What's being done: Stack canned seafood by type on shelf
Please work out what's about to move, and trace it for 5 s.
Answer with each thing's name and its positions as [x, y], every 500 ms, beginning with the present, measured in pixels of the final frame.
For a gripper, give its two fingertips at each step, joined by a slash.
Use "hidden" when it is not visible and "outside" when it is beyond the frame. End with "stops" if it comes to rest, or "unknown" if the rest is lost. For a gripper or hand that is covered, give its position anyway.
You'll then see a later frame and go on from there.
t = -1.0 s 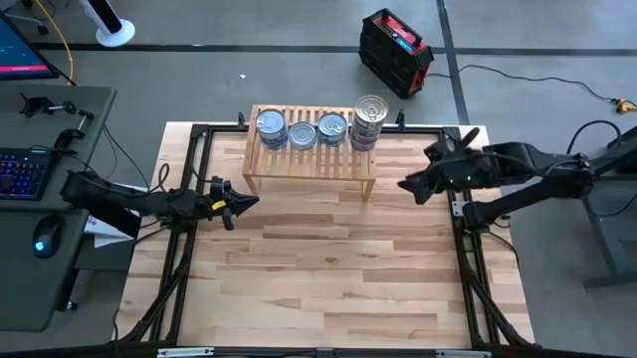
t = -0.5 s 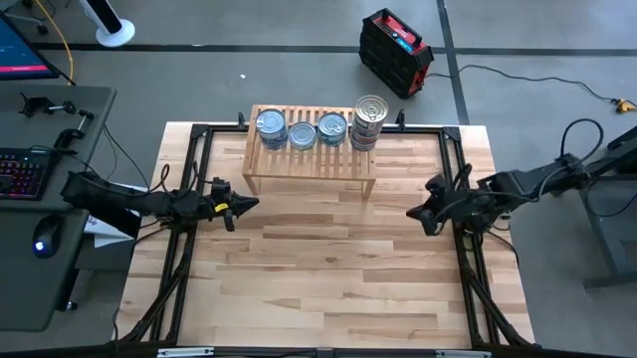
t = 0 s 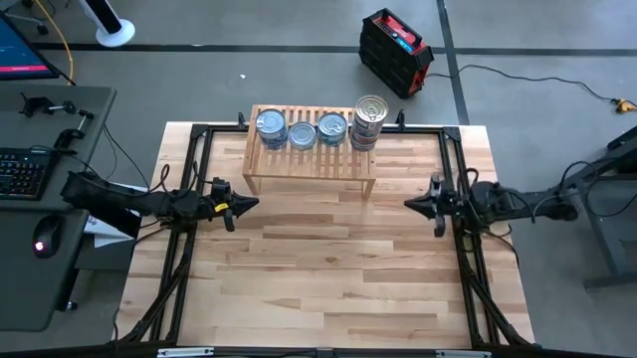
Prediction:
robot's left gripper: [259, 202]/[259, 202] [259, 202]/[259, 202] [258, 202]/[258, 202] [246, 190]/[246, 190] stops

